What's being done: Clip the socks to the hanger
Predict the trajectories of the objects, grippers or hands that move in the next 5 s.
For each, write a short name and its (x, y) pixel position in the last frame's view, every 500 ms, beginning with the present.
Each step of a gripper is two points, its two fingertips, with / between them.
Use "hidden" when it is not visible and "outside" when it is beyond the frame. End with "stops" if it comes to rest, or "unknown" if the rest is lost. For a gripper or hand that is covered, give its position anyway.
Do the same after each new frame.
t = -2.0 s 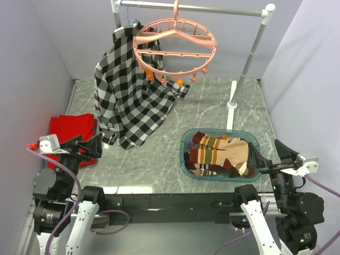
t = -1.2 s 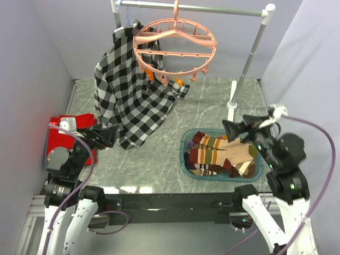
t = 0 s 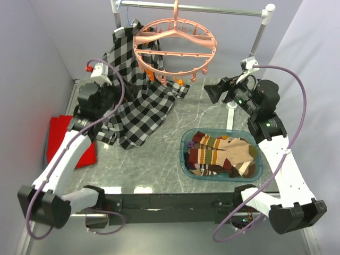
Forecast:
robot's left gripper: (125, 88)/(140, 87) (126, 68)/(139, 66) (133, 66)/(144, 68) (150, 70)/(160, 73) (163, 74)/(174, 78) (165, 75)/(177, 79) (159, 77)/(172, 81) (151, 76)/(163, 77) (156, 77)/(168, 79) (158, 76)/(168, 77) (161, 75)/(168, 75)
robot's right gripper: (205, 86)/(220, 80) (199, 102)/(211, 96) (200, 118)/(211, 109) (204, 121)/(217, 112) (204, 107)/(217, 103) (202, 76)/(216, 75) (199, 69)/(212, 68) (204, 64)/(217, 64) stops

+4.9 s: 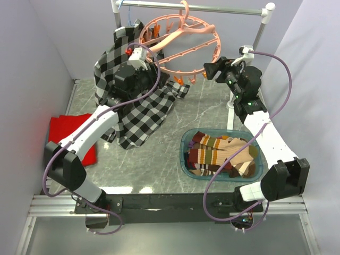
beige striped sock with maroon cuff: (224, 145) (224, 145) (224, 145) (224, 145) (224, 145) (224, 144) (223, 142) (210, 133) (191, 121) (187, 119) (185, 118)
robot's left gripper: (160, 75)/(169, 75) (162, 75)/(165, 75) (161, 76)/(164, 75) (159, 75)/(161, 74) (158, 76)/(161, 75) (159, 76)/(162, 76) (160, 77)/(163, 76) (160, 77)/(163, 76) (161, 77)/(164, 76) (163, 77)/(166, 75) (166, 78)/(169, 77)
robot's right gripper: (205, 64)/(218, 64) (207, 67)/(219, 68) (208, 102)/(222, 102) (192, 139)/(202, 134) (190, 142)/(198, 138) (198, 142)/(202, 140) (202, 136)/(202, 136) (200, 122)/(200, 122) (191, 104)/(191, 104) (183, 97)/(183, 97) (179, 95)/(179, 95)

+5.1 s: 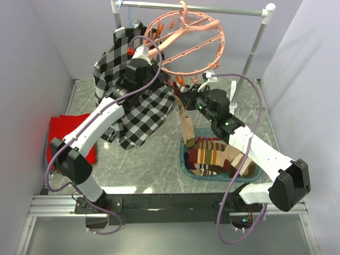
beige striped sock with maroon cuff: (185, 118) (185, 118) (185, 118) (184, 118) (185, 117) (184, 116) (183, 115) (179, 112) (168, 102) (166, 102) (168, 104)
robot's left gripper: (166, 78)/(169, 77) (166, 78)/(169, 77) (166, 77)/(169, 76) (166, 78)/(169, 77) (165, 78)/(168, 76) (165, 78)/(168, 77) (165, 78)/(168, 76) (161, 78)/(170, 75) (152, 80)/(168, 79) (169, 86)/(183, 87) (173, 84)/(188, 84)
robot's right gripper: (179, 94)/(179, 94) (178, 95)/(178, 95) (178, 95)/(178, 95) (177, 95)/(177, 95) (178, 92)/(178, 92) (176, 92)/(176, 92) (175, 89)/(175, 89) (171, 88)/(174, 87) (181, 92)/(190, 90) (199, 94)/(210, 93) (202, 108)/(214, 106)

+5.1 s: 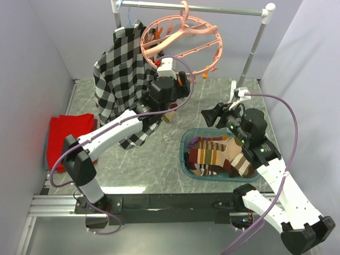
beige striped sock with maroon cuff: (217, 154) (217, 154) (217, 154) (217, 154) (217, 154) (218, 154) (217, 154) (215, 149) (207, 129) (196, 119) (194, 119)
robot's left gripper: (174, 83)/(188, 82) (176, 77)/(184, 76) (177, 76)/(181, 76) (176, 76)/(180, 76) (176, 78)/(180, 78) (177, 78)/(180, 78) (176, 78)/(180, 78) (177, 78)/(181, 78) (179, 79)/(182, 79) stops
robot's right gripper: (203, 110)/(214, 108) (204, 114)/(216, 111) (203, 120)/(216, 117) (193, 144)/(203, 141) (188, 155)/(194, 152) (189, 155)/(194, 153) (193, 155)/(193, 155) (194, 139)/(194, 139) (198, 110)/(198, 110) (192, 95)/(192, 95) (187, 94)/(187, 94)

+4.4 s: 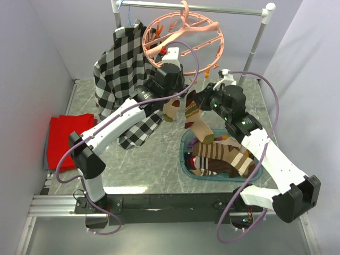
beige striped sock with maroon cuff: (171, 104) (171, 104) (171, 104) (171, 104) (171, 104) (171, 104) (171, 104) (168, 102) (158, 97) hidden hidden
beige striped sock with maroon cuff: (196, 120) (195, 119) (193, 118) (193, 117) (192, 117) (192, 116) (192, 115) (188, 113) (176, 112) (165, 107) (155, 100)
robot's left gripper: (180, 79)/(183, 79) (180, 79)/(184, 79) (180, 79)/(184, 79) (180, 79)/(183, 79) (179, 79)/(182, 79) (180, 79)/(184, 80) (180, 81)/(183, 81) (179, 81)/(183, 81) (163, 78)/(169, 77) (150, 72)/(159, 71) (144, 75)/(161, 72)
robot's right gripper: (193, 96)/(193, 96) (187, 95)/(187, 95) (187, 92)/(187, 92) (187, 91)/(187, 91) (187, 90)/(187, 90) (186, 89)/(186, 89) (187, 88)/(187, 88) (186, 84)/(186, 84) (185, 85)/(196, 86) (194, 100)/(208, 97) (196, 116)/(209, 114)

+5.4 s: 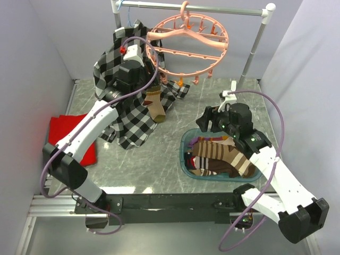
pink round clip hanger: (187, 45) (186, 45) (189, 42) (187, 41) (187, 41) (191, 43) (185, 41) (185, 41) (186, 41) (186, 41) (189, 37)
robot's left gripper: (147, 78)/(159, 75) (158, 81)/(167, 80) (158, 77)/(168, 75) (164, 76)/(168, 76) (165, 76)/(167, 75) (161, 73)/(162, 73) (156, 75)/(163, 74) (154, 75)/(167, 73) (159, 79)/(171, 77) (160, 79)/(172, 77) (163, 74)/(171, 72)
robot's right gripper: (197, 121)/(210, 119) (197, 121)/(211, 118) (196, 120)/(209, 117) (195, 118)/(208, 115) (186, 105)/(197, 101) (171, 93)/(179, 87) (169, 88)/(178, 83) (166, 88)/(175, 81) (167, 91)/(176, 83) stops

